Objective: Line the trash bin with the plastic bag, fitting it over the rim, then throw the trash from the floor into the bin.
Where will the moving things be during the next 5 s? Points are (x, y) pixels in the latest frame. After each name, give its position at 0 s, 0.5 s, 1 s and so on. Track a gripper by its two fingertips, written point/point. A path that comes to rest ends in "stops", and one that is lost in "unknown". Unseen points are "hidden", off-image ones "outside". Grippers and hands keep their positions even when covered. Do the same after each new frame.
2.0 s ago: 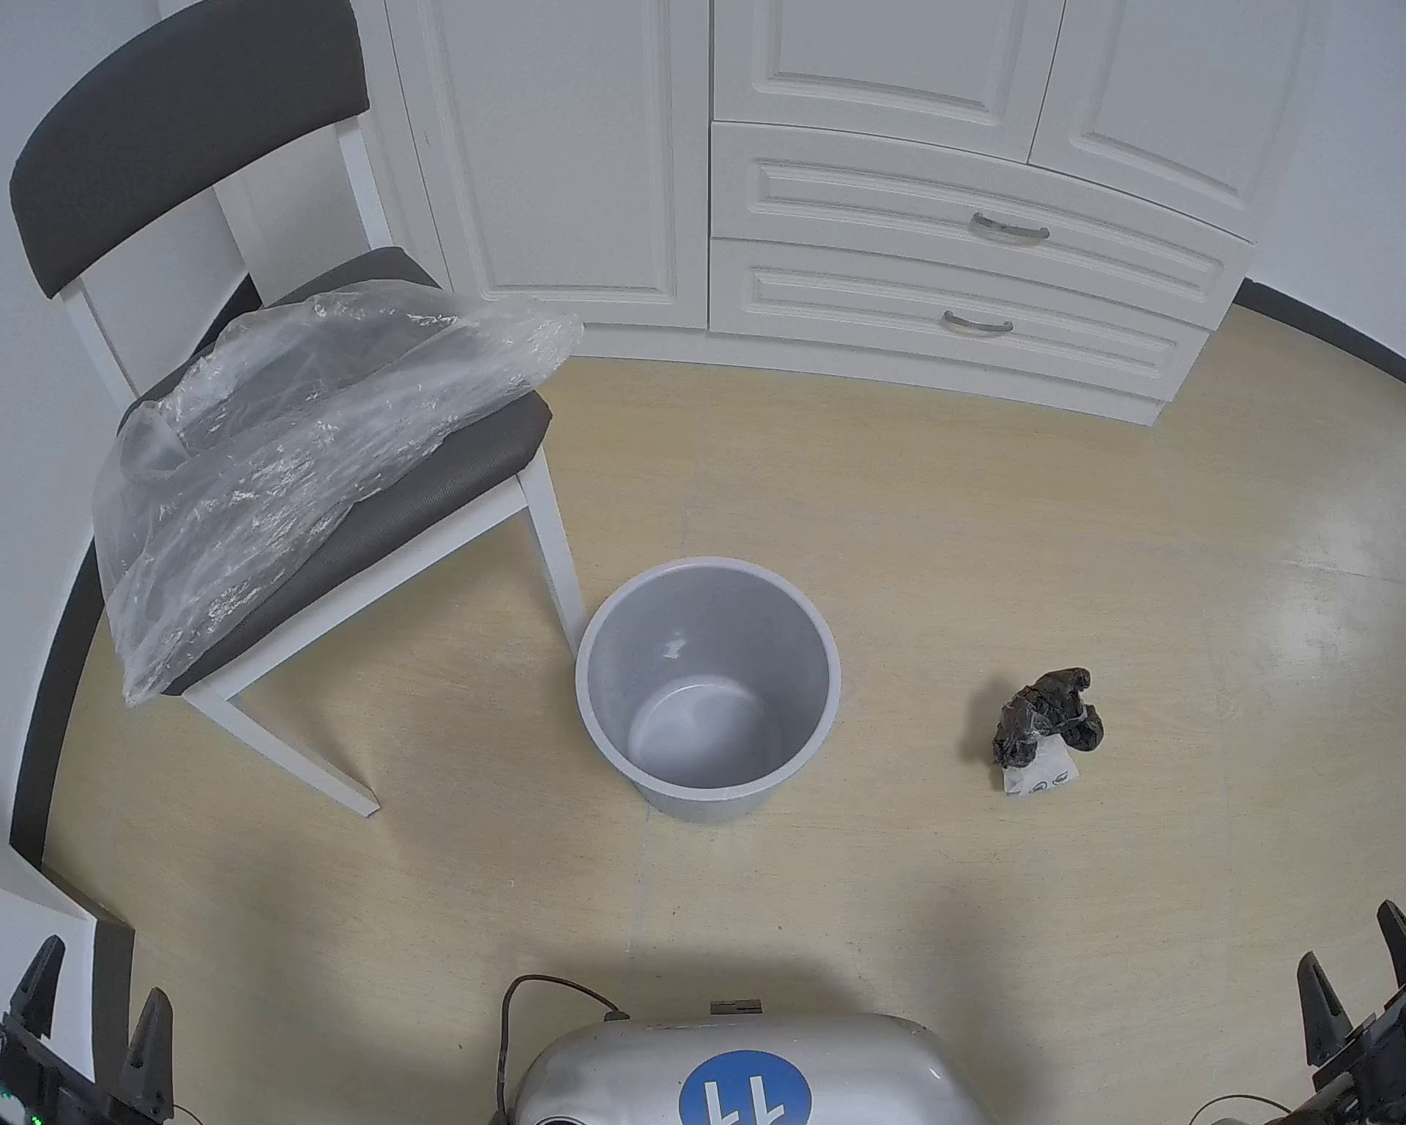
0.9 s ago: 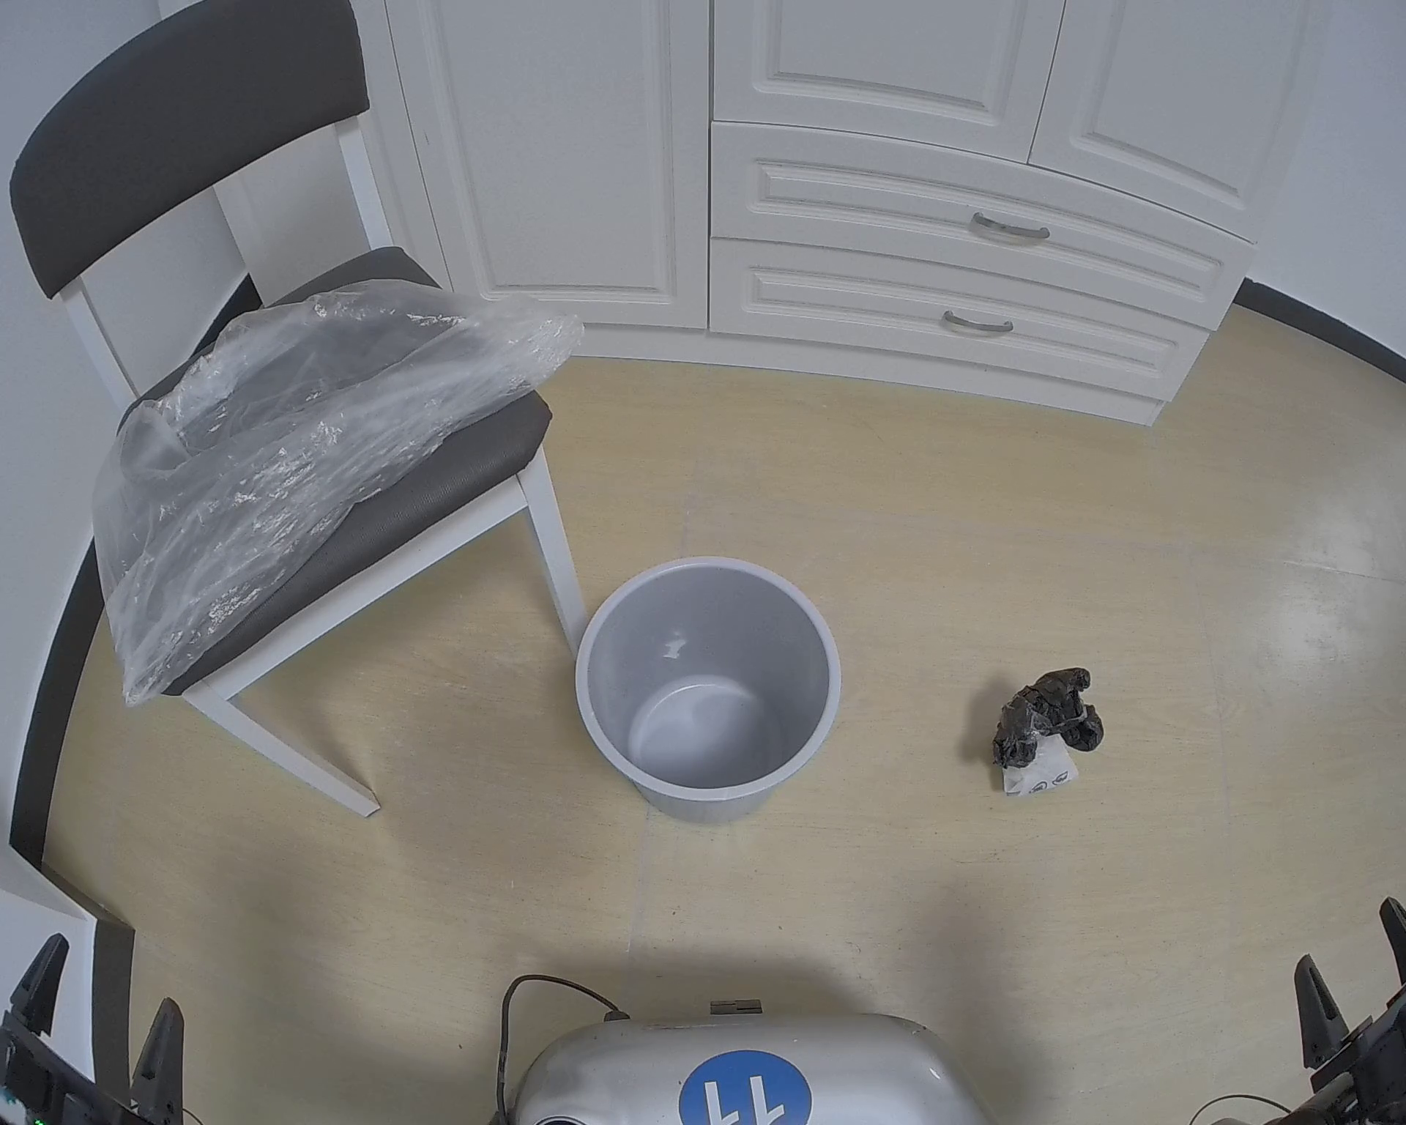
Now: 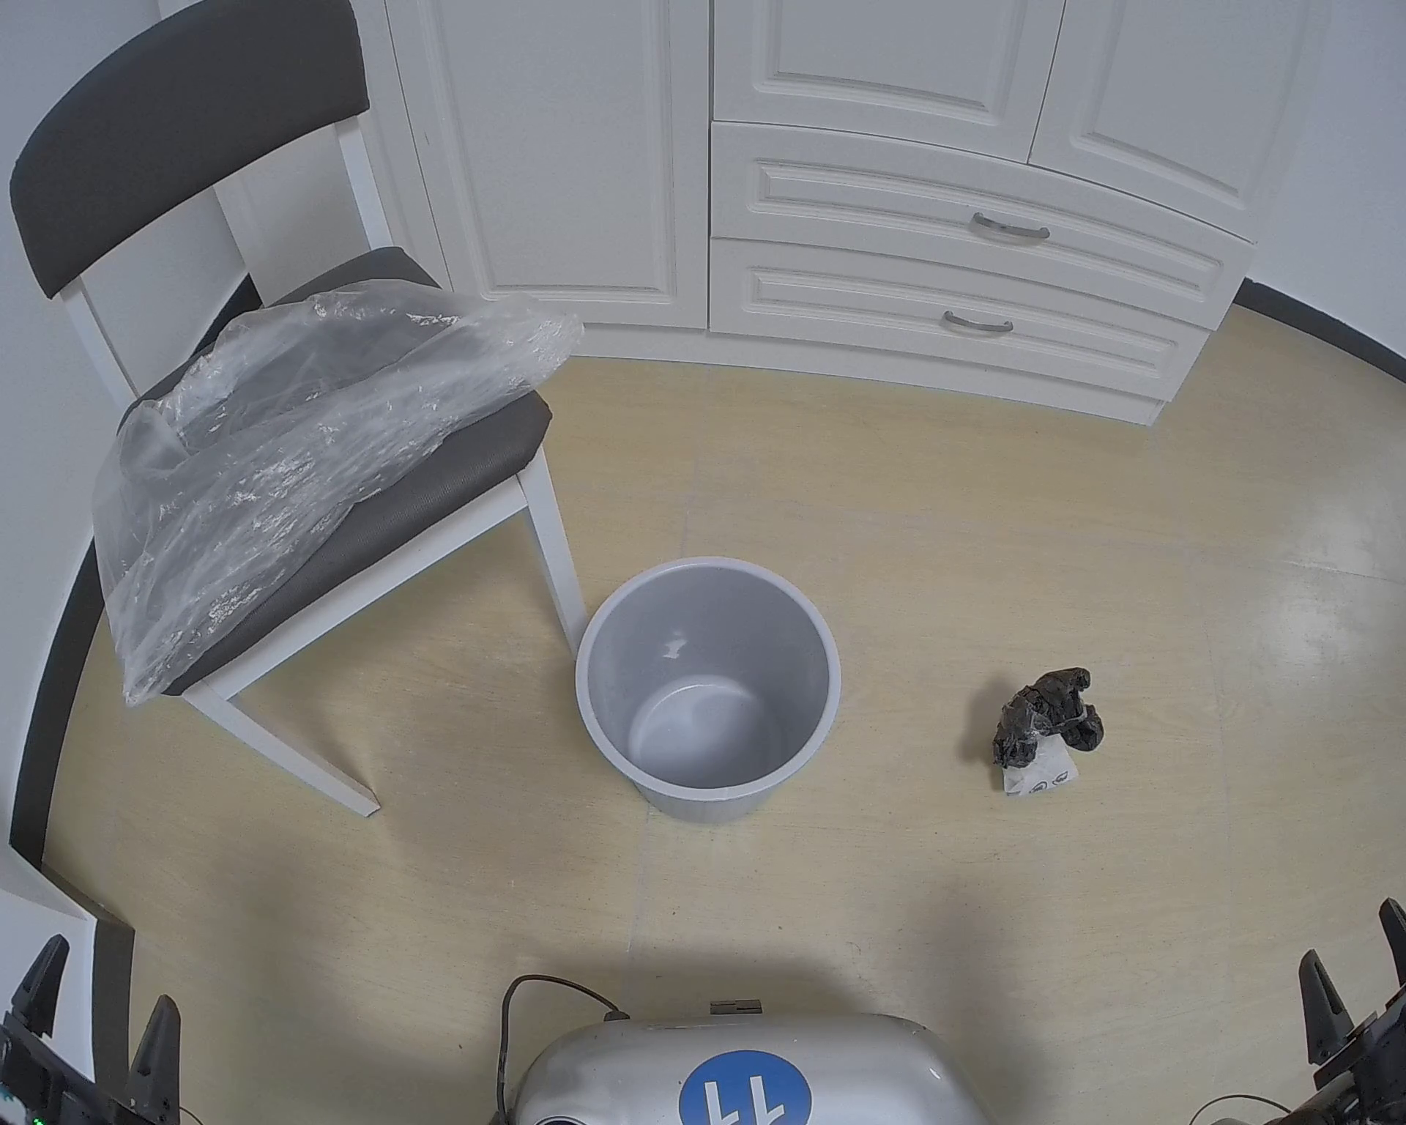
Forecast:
robot's left gripper: (65, 942)/(167, 997) (2, 885)/(95, 952) outside/(45, 880) outside/(40, 696) outside/(93, 719) (38, 648)/(147, 739) (58, 647)/(160, 746) (57, 667)/(155, 760) (30, 673)/(125, 753) (33, 646)/(127, 717) (44, 652)/(138, 722)
robot's right gripper: (1311, 955)/(1384, 906) (1396, 883)/outside outside (1359, 571)/outside (1321, 525)/(1376, 535) (1299, 502)/(1357, 517) (1299, 493)/(1357, 509) (1281, 503)/(1340, 516) (1262, 518)/(1324, 528) (1276, 492)/(1335, 505) (1288, 481)/(1345, 495)

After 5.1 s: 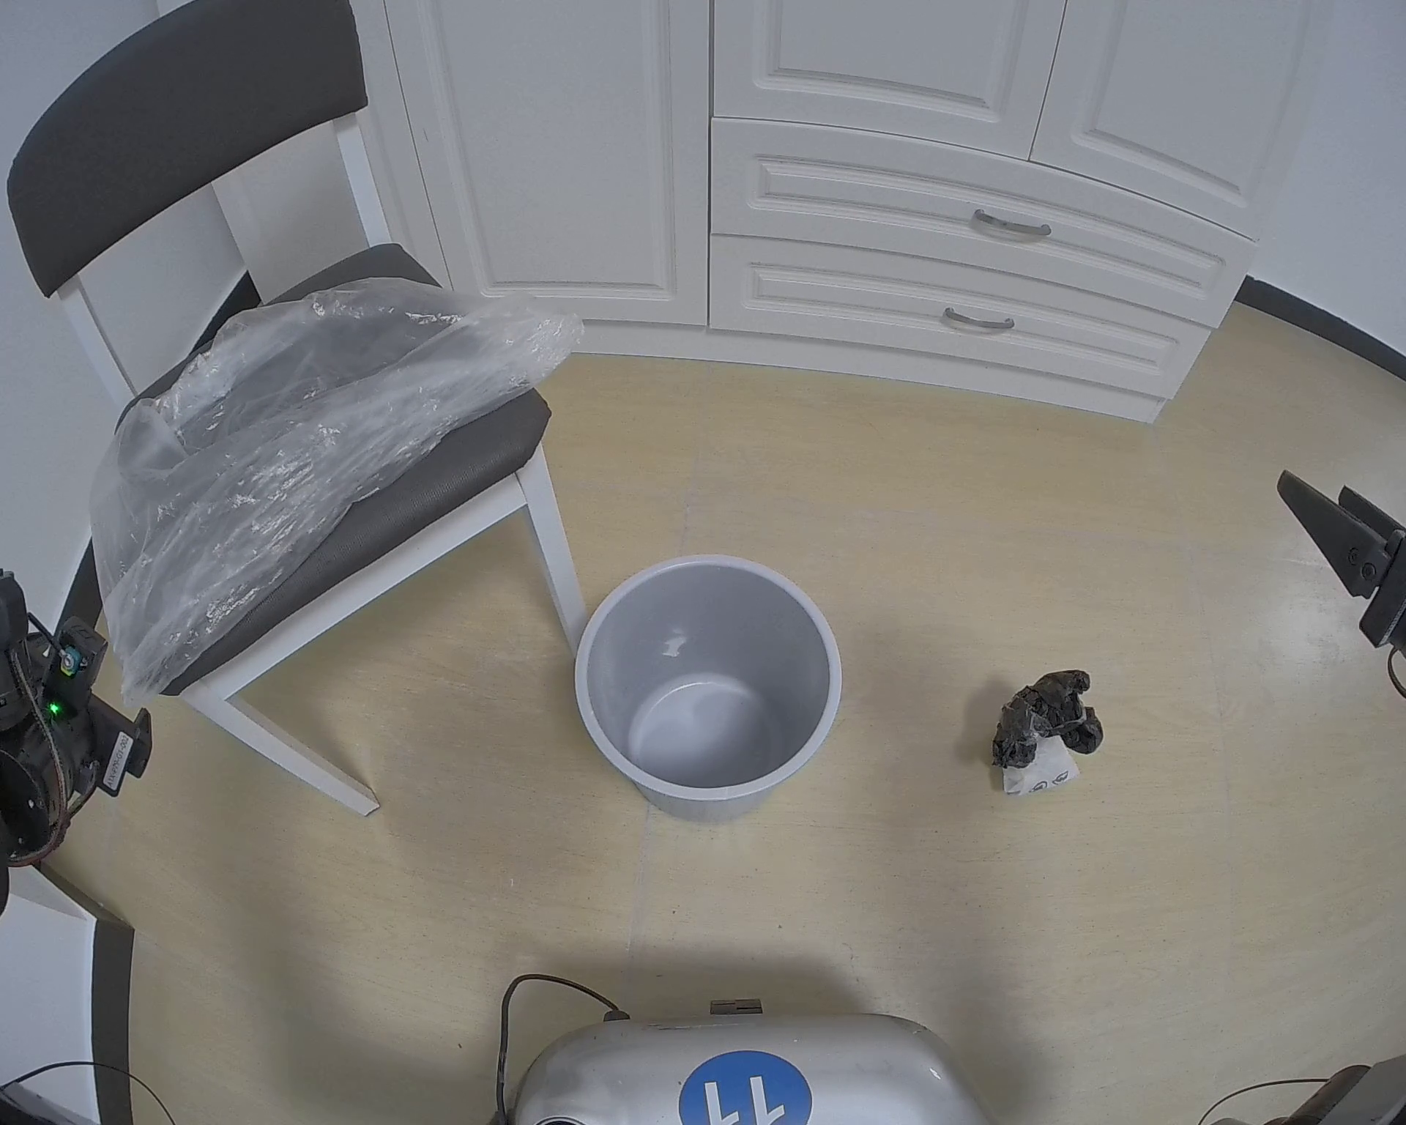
clear plastic bag: (297, 439) (305, 420) (314, 403) (322, 394) (323, 391) (322, 390) (320, 389) (318, 391) (311, 400) stops
robot's left gripper: (46, 647)/(139, 717) (52, 591)/(146, 648) (43, 545)/(141, 590) (57, 528)/(158, 556) (70, 549)/(169, 575) (63, 541)/(161, 560) (41, 520)/(140, 521) (20, 537)/(122, 536) (45, 539)/(82, 537) (78, 512)/(84, 512) (106, 539)/(112, 538)
robot's right gripper: (1288, 481)/(1345, 495) (1290, 479)/(1347, 494) (1289, 483)/(1345, 497) (1282, 489)/(1340, 503) (1278, 495)/(1336, 507) (1276, 494)/(1334, 508) (1278, 488)/(1336, 505) (1269, 492)/(1328, 509) (1254, 502)/(1316, 518) (1252, 485)/(1314, 501) (1252, 489)/(1314, 503)

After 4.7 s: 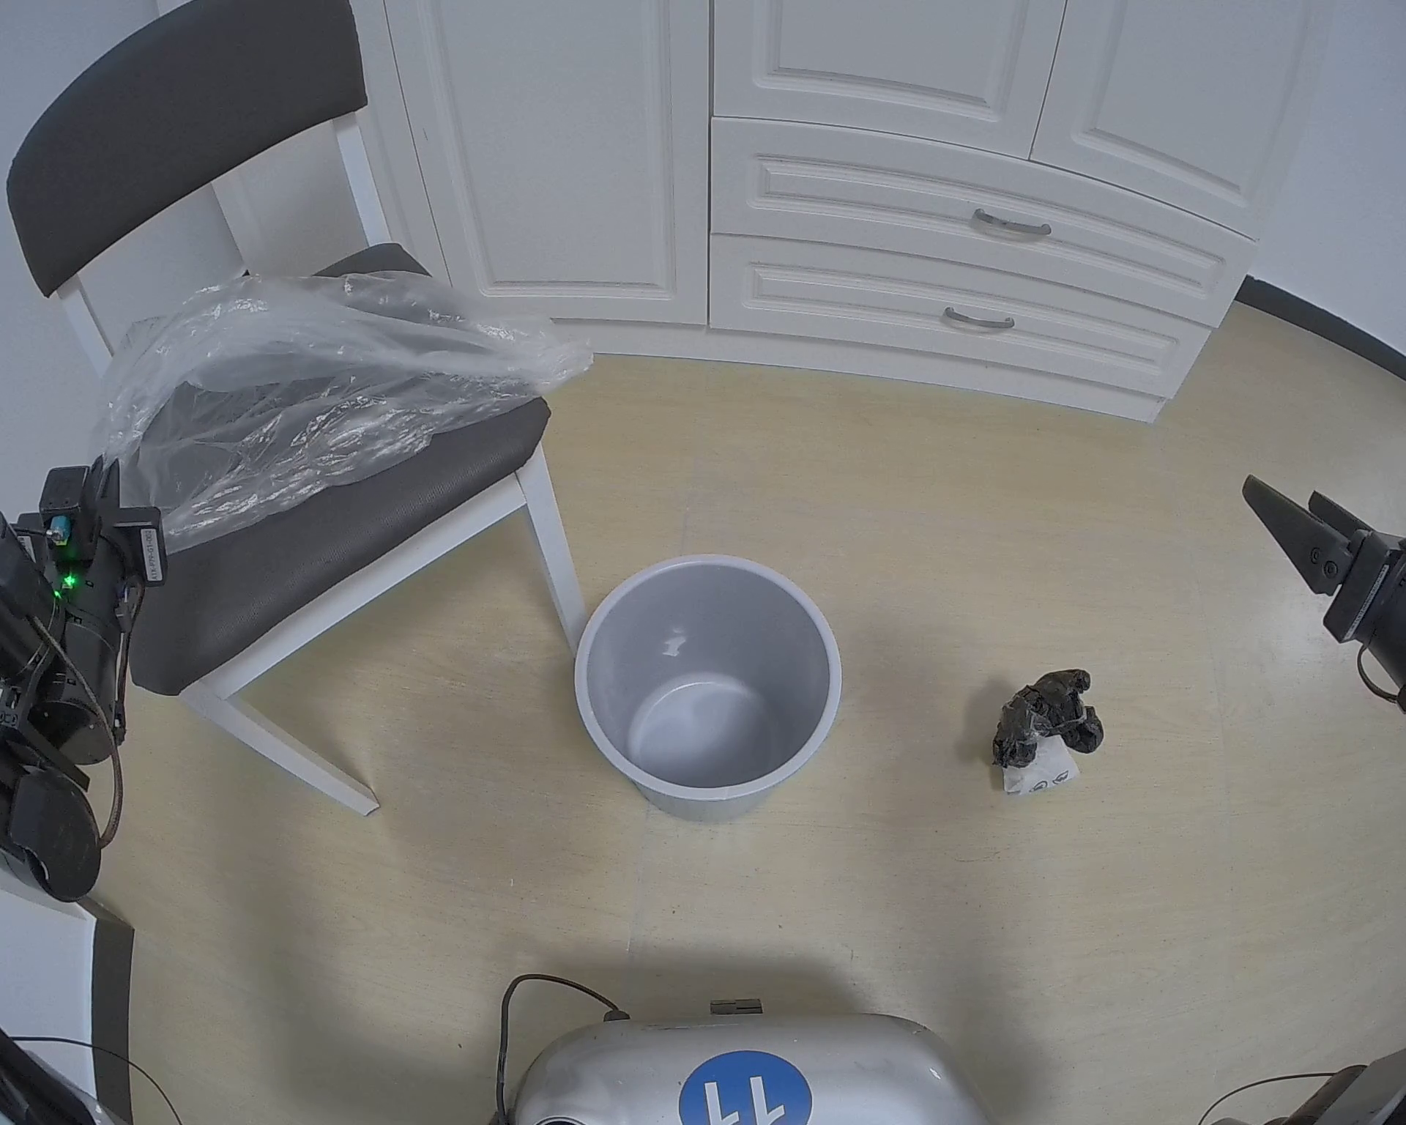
clear plastic bag: (314, 398) (310, 415) (323, 398) (357, 394) (391, 391) (434, 481) (477, 571) (475, 683) (442, 765) (423, 767) (417, 737)
robot's left gripper: (102, 469)/(109, 469) (101, 591)/(106, 590) (139, 491)/(145, 489) (244, 432)/(251, 430) (265, 407)/(273, 406) (283, 435)/(291, 437) (278, 523)/(285, 528) (246, 557)/(251, 565) (209, 561)/(212, 570) (201, 567)/(204, 577) (197, 558)/(199, 568)
robot's right gripper: (1253, 486)/(1315, 500) (1252, 491)/(1314, 504) (1244, 498)/(1316, 514) (1166, 505)/(1245, 510) (1001, 622)/(1108, 598) (928, 718)/(1047, 671) (855, 799)/(977, 754) (808, 824)/(932, 777) (795, 850)/(915, 806) (761, 853)/(873, 819) (734, 899)/(836, 876)

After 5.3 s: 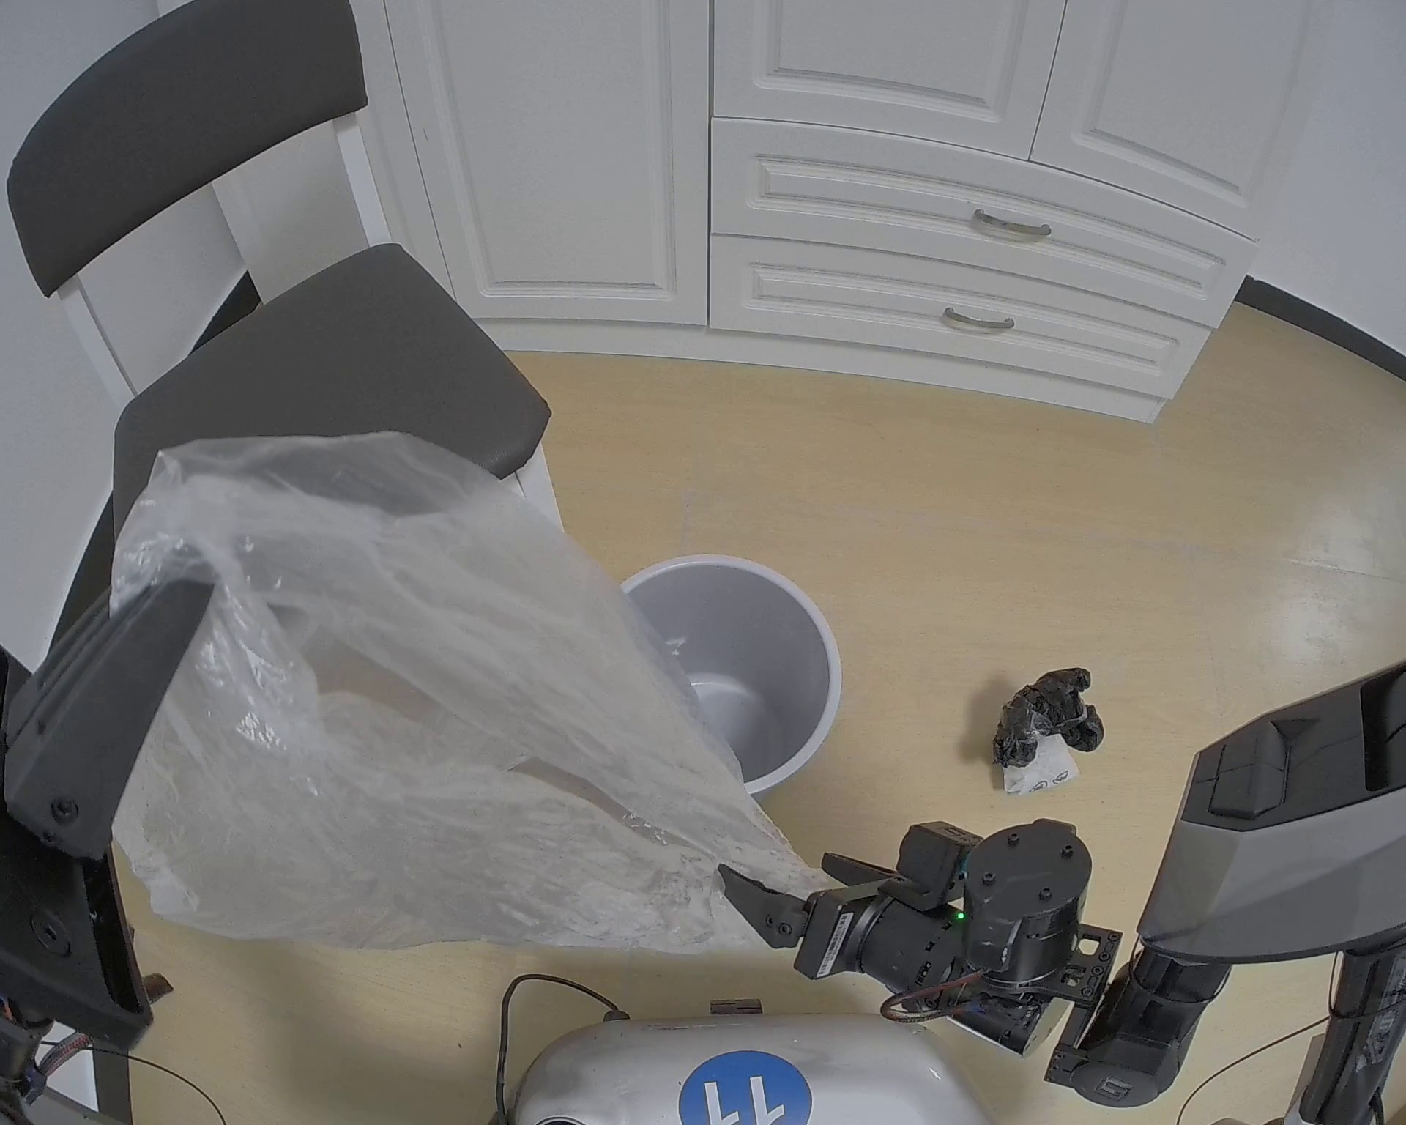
clear plastic bag: (417, 723) (423, 714) (411, 706) (384, 683) (380, 683) (447, 677) (514, 671) (580, 679) (681, 677) (725, 679) (725, 695)
robot's left gripper: (197, 559)/(200, 569) (199, 562)/(201, 572) (185, 552)/(186, 562) (111, 480)/(109, 488) (110, 487)/(107, 496) (158, 532)/(158, 541) (252, 607)/(256, 616) (301, 651)/(307, 660) (360, 749)/(367, 757) (352, 759)/(359, 765) (327, 726)/(333, 731)
robot's right gripper: (725, 871)/(826, 859) (713, 835)/(814, 834) (713, 835)/(813, 834) (712, 839)/(813, 837) (734, 840)/(796, 838) (771, 814)/(777, 814) (835, 752)/(840, 751) (902, 726)/(908, 726) (1060, 613)/(1066, 614) (1111, 564)/(1117, 564) (1118, 641)/(1124, 640)

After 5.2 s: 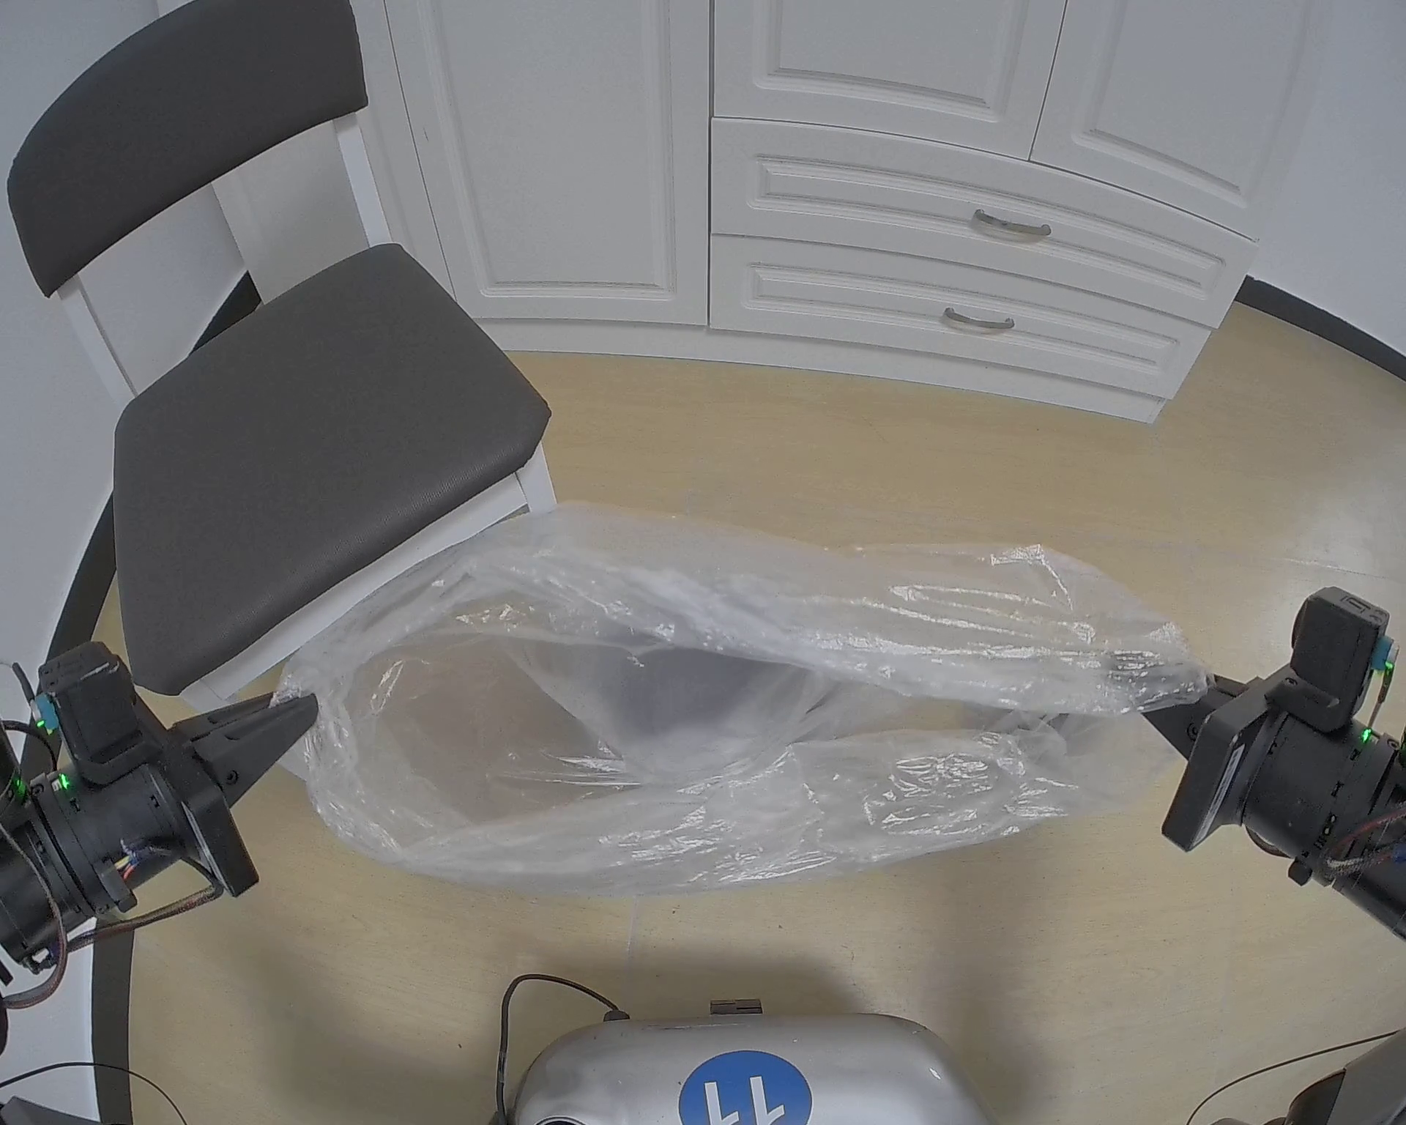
clear plastic bag: (725, 701) (743, 733) (746, 772) (745, 783) (750, 774) (754, 764) (746, 733) (730, 688) (722, 683) (716, 701) (702, 669)
robot's left gripper: (305, 699)/(311, 704) (292, 681)/(298, 684) (291, 693)/(297, 697) (288, 701)/(294, 705) (281, 698)/(287, 701) (289, 683)/(295, 687) (380, 617)/(387, 621) (510, 592)/(517, 597) (636, 618)/(644, 621) (643, 580)/(651, 582) (623, 513)/(631, 513)
robot's right gripper: (1117, 664)/(1123, 662) (1128, 722)/(1134, 719) (1134, 753)/(1139, 748) (1155, 761)/(1161, 756) (1179, 748)/(1185, 743) (1188, 738)/(1194, 734) (1124, 709)/(1129, 704) (980, 618)/(986, 615) (826, 664)/(832, 662) (749, 694)/(755, 693) (771, 612)/(776, 612)

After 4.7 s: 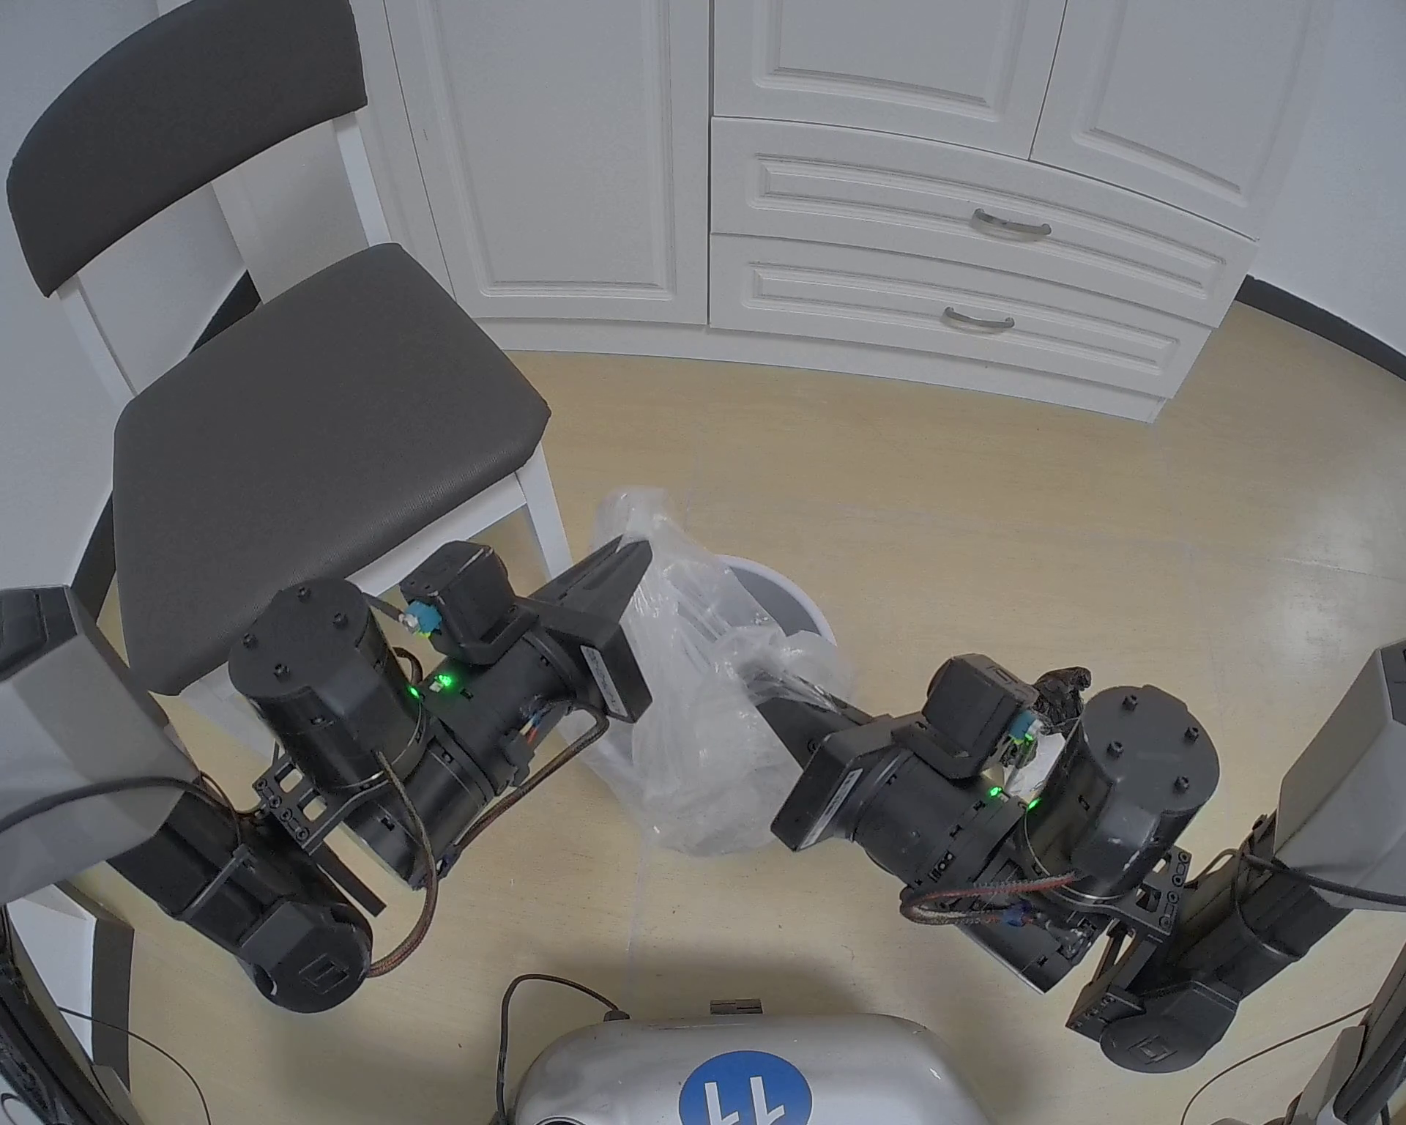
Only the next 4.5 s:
clear plastic bag: (707, 686) (698, 658) (712, 631) (728, 611) (742, 593) (735, 608) (722, 633) (713, 654) (718, 661) (723, 662)
robot's left gripper: (631, 547)/(639, 548) (633, 523)/(641, 523) (629, 510)/(636, 509) (643, 431)/(650, 430) (683, 503)/(689, 502) (680, 587)/(687, 586) (658, 548)/(665, 548) (659, 542)/(665, 541) (676, 583)/(682, 582) (680, 576)/(686, 576)
robot's right gripper: (748, 670)/(754, 670) (789, 593)/(795, 594) (851, 543)/(855, 545) (882, 511)/(887, 513) (886, 540)/(890, 542) (835, 618)/(840, 618) (770, 659)/(775, 660) (767, 625)/(771, 627) (776, 627)/(779, 628) (806, 603)/(810, 605)

